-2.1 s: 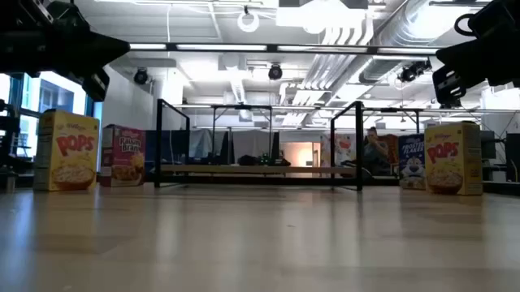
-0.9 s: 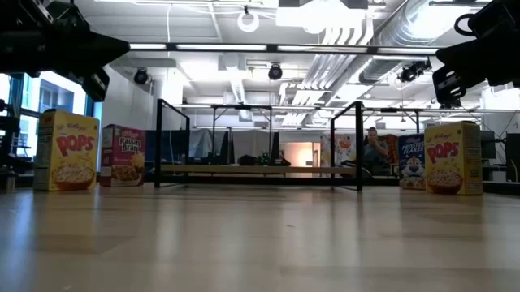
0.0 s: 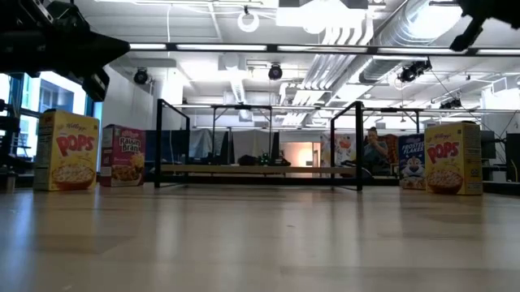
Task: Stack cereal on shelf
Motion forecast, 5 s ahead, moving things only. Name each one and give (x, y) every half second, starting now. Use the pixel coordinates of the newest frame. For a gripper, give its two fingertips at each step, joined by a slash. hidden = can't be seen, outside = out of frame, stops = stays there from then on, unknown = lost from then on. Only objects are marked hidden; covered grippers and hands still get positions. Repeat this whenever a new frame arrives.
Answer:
yellow Pops cereal box: (453, 158) (453, 158) (453, 158) (453, 158) (453, 158) (453, 158) (453, 157) (451, 152) (393, 45) (298, 11) (302, 95)
robot's right gripper: outside outside/(412, 10) (436, 55)/(463, 64) (435, 95)/(464, 97) (438, 137)/(466, 137) (440, 154)/(467, 152) (439, 153)/(460, 153) (440, 145)/(450, 146) (382, 28)/(387, 42) (297, 10)/(301, 19) (297, 99)/(300, 100)

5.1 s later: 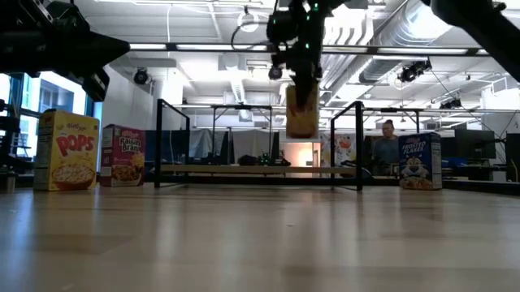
yellow Pops cereal box: (302, 111) (307, 134) (309, 141) stops
robot's left gripper: (128, 47)/(128, 47) (128, 47)/(128, 47) (128, 47)/(128, 47) (128, 47)/(128, 47) (128, 47)/(128, 47) (128, 47)/(128, 47) (128, 47)/(128, 47) (128, 47)/(128, 47) (128, 47)/(128, 47) (128, 44)/(128, 44) (131, 8)/(130, 2)
robot's right gripper: (302, 109)/(304, 109) (310, 135)/(309, 135) (306, 136)/(306, 136) (310, 137)/(309, 137) (311, 134)/(310, 134) (300, 98)/(302, 103) (282, 36)/(282, 56) outside/(296, 22) outside outside outside

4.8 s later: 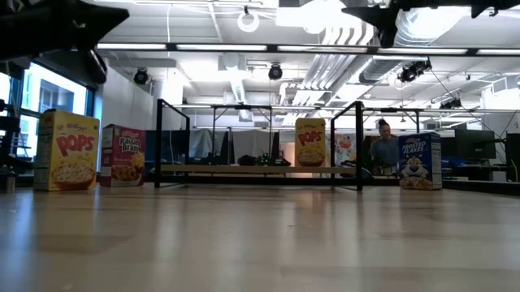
yellow Pops cereal box: (67, 151) (67, 151) (67, 151) (67, 151) (67, 151) (67, 151) (67, 151) (67, 151) (80, 135) (137, 54) (234, 56)
robot's left gripper: (129, 13)/(129, 13) (133, 22)/outside (81, 77)/(100, 61) (64, 102)/(88, 95) (69, 117)/(92, 111) (66, 128)/(87, 124) (61, 137)/(83, 135) (64, 140)/(84, 140) (65, 134)/(81, 132) (118, 54)/(131, 34) (240, 49)/(249, 36)
robot's right gripper: outside/(340, 10) outside/(326, 6) outside/(326, 7) outside/(326, 7) outside/(327, 14) outside/(327, 14) outside/(327, 14) outside/(327, 14) outside/(327, 14) outside/(327, 14) outside

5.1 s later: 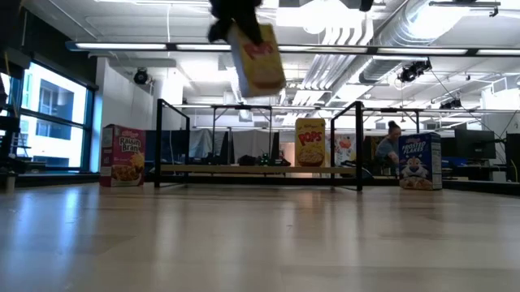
yellow Pops cereal box: (256, 60) (302, 103) (315, 122) (314, 135) (313, 135) (307, 135) (302, 136) stops
robot's left gripper: (253, 59)/(261, 49) (303, 100)/(312, 95) (314, 114)/(324, 111) (315, 121)/(325, 119) (314, 124)/(323, 121) (315, 124)/(324, 121) (309, 126)/(323, 121) (296, 92)/(310, 83) (272, 50)/(273, 49) (293, 93)/(293, 93) (283, 139)/(283, 139)

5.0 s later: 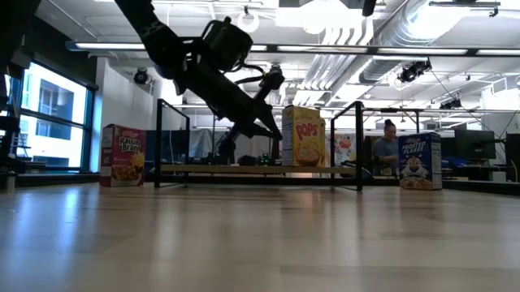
yellow Pops cereal box: (301, 136) (307, 136) (310, 137) (320, 138) stops
robot's left gripper: (283, 139)/(283, 139) (291, 124)/(291, 124) (292, 134)/(292, 134) (300, 136)/(300, 136) (284, 96)/(284, 96) (255, 37)/(255, 37) (257, 16)/(257, 16) stops
robot's right gripper: outside outside outside outside outside/(331, 19) (347, 87)/(348, 88) (331, 114)/(331, 114) (321, 138)/(321, 138) (330, 146)/(330, 146) (318, 149)/(318, 149) (313, 148)/(313, 148)

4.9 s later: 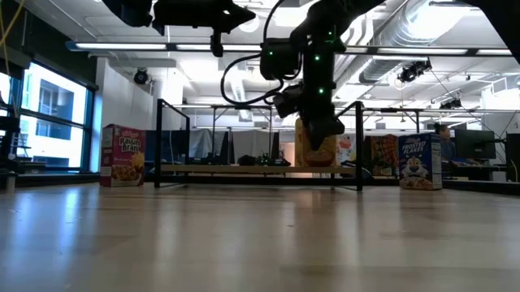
robot's left gripper: (256, 15)/(256, 15) (256, 15)/(256, 15) (255, 16)/(255, 16) (253, 18)/(253, 18) (249, 12)/(249, 12) outside (190, 7)/(190, 7) stops
robot's right gripper: (313, 148)/(313, 148) (330, 152)/(330, 152) (334, 151)/(334, 151) (326, 153)/(326, 153) (321, 136)/(321, 136) (315, 79)/(315, 79) (308, 22)/(308, 22) (304, 11)/(304, 11) (331, 33)/(338, 44) (397, 110)/(412, 109) (400, 135)/(416, 133)

